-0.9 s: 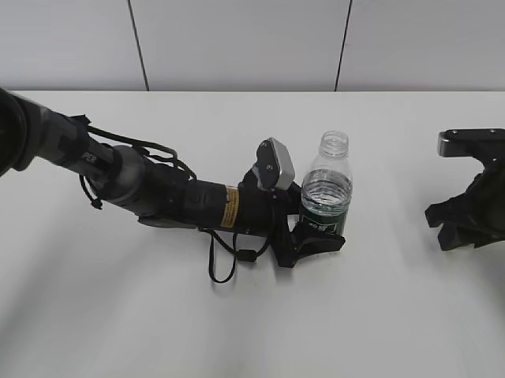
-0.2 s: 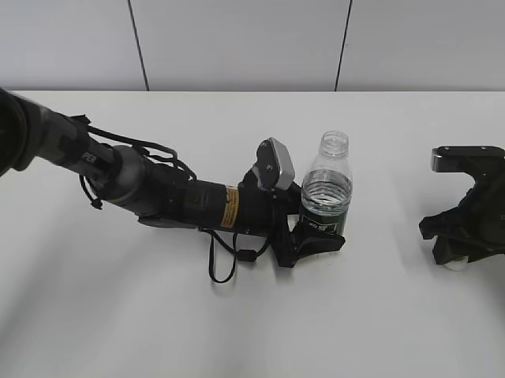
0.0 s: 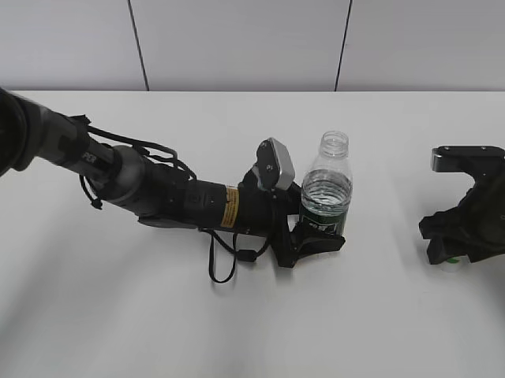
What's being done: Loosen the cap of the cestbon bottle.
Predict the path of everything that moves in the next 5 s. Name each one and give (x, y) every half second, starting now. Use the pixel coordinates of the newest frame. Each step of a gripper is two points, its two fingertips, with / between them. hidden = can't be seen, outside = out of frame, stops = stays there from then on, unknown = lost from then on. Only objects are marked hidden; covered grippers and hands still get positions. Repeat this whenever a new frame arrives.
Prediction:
robot's left gripper: (335, 210)/(347, 240) (333, 212)/(346, 246) (331, 216)/(344, 253) (319, 222)/(330, 257) (299, 223)/(305, 259) (262, 161)/(277, 189) (183, 126)/(211, 153) (78, 164)/(127, 171) (29, 178)/(83, 179) outside outside
robot's right gripper: (432, 268)/(466, 267) (429, 267)/(467, 266) (433, 242)/(472, 242) (438, 232)/(477, 232) (444, 216)/(485, 216) (452, 202)/(495, 203) (475, 192)/outside outside outside outside outside

